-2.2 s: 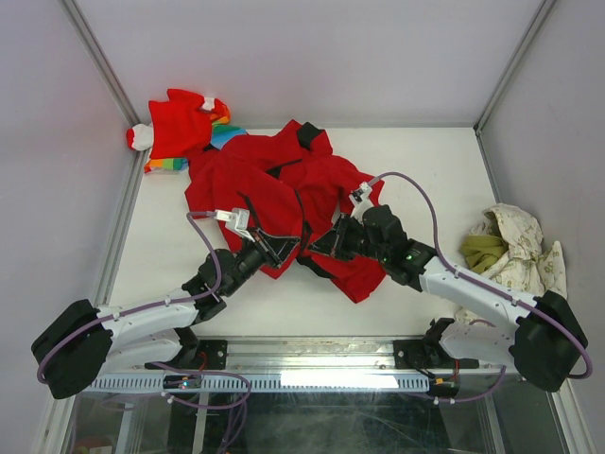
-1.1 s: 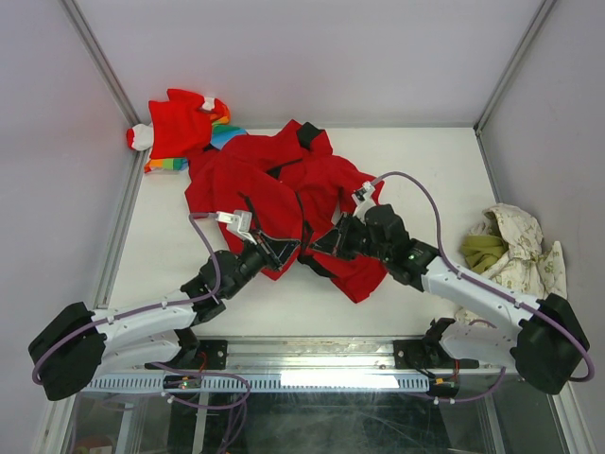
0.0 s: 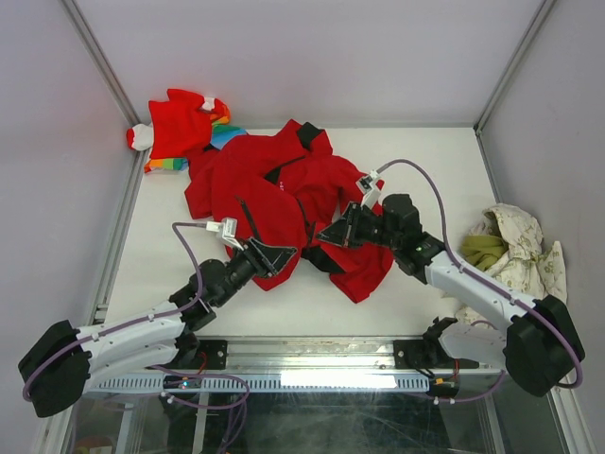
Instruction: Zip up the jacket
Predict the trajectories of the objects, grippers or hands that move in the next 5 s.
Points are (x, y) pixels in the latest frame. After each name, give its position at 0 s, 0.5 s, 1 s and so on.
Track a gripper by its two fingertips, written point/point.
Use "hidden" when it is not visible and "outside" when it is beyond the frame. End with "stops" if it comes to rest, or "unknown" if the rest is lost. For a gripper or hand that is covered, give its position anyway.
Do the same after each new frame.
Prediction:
robot's left gripper: (286, 247)/(294, 247) (288, 251)/(298, 245) (302, 257)/(309, 252) (307, 254)/(310, 252) (303, 256)/(306, 255) (304, 254)/(306, 254) (303, 259)/(303, 259) (304, 257)/(304, 257) (306, 260)/(306, 260) (300, 255)/(305, 255) (300, 249)/(304, 248)
robot's right gripper: (316, 235)/(316, 235) (317, 245)/(317, 245) (316, 248)/(316, 248) (316, 251)/(316, 251) (316, 255)/(316, 255) (315, 257)/(315, 257) (314, 255)/(314, 255) (317, 248)/(317, 248) stops

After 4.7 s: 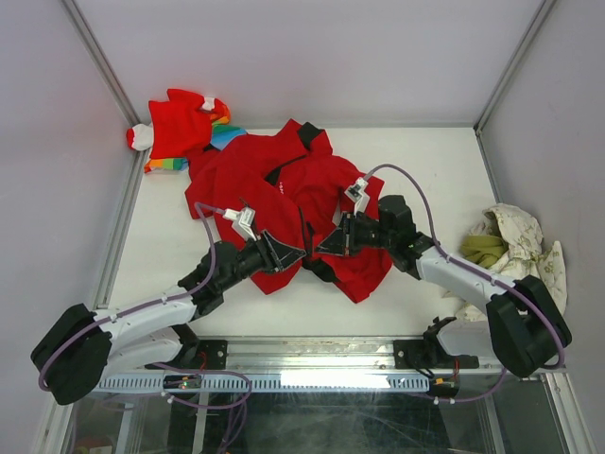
robot's left gripper: (298, 251)/(304, 251) (302, 249)/(303, 249) (302, 253)/(302, 253) (303, 258)/(303, 258) (305, 260)/(305, 260) stops
robot's right gripper: (315, 249)/(315, 249) (314, 250)/(314, 250) (316, 244)/(316, 244) (319, 240)/(324, 238) (316, 274)/(323, 253) (309, 287)/(316, 262) (307, 273)/(315, 253) (310, 275)/(314, 264) (308, 274)/(311, 266) (311, 267)/(312, 264) (311, 260)/(311, 260)

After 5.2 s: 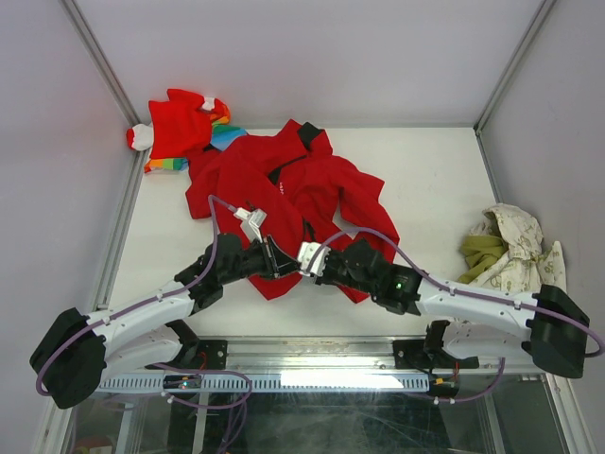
red zip jacket: (292, 203) (291, 203) (291, 203) (291, 203) (291, 204) (292, 205) (292, 205) (289, 220) (290, 224) (301, 222) (319, 198)
robot's left gripper: (303, 266)/(303, 266) (289, 265)/(295, 264) (286, 266)/(291, 264) (290, 263)/(290, 263) (290, 266)/(290, 266) (279, 269)/(279, 269) (259, 268)/(276, 265) (266, 267)/(283, 264) (280, 274)/(280, 274) (272, 270)/(273, 270) (239, 204)/(240, 204)
robot's right gripper: (308, 257)/(308, 257) (296, 255)/(296, 255) (294, 265)/(294, 265) (294, 264)/(294, 264) (296, 244)/(296, 244) (304, 208)/(304, 208) (295, 212)/(295, 212) (276, 245)/(276, 245) (282, 221)/(282, 221) (327, 143)/(327, 143) (419, 87)/(419, 87)

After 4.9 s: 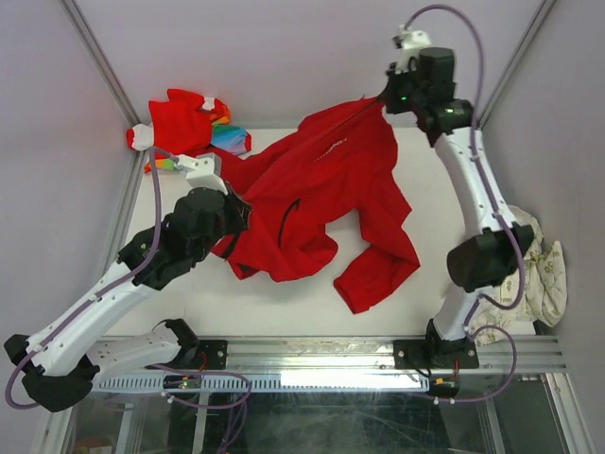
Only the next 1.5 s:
red zip jacket: (319, 194) (321, 214) (314, 221) (308, 225)
robot's left gripper: (246, 207)/(247, 206) (222, 216)/(222, 216) (177, 212)/(210, 204) (158, 218)/(190, 211)
robot's right gripper: (387, 94)/(387, 94) (428, 143)/(428, 143) (438, 152)/(468, 156) (435, 196)/(471, 200)

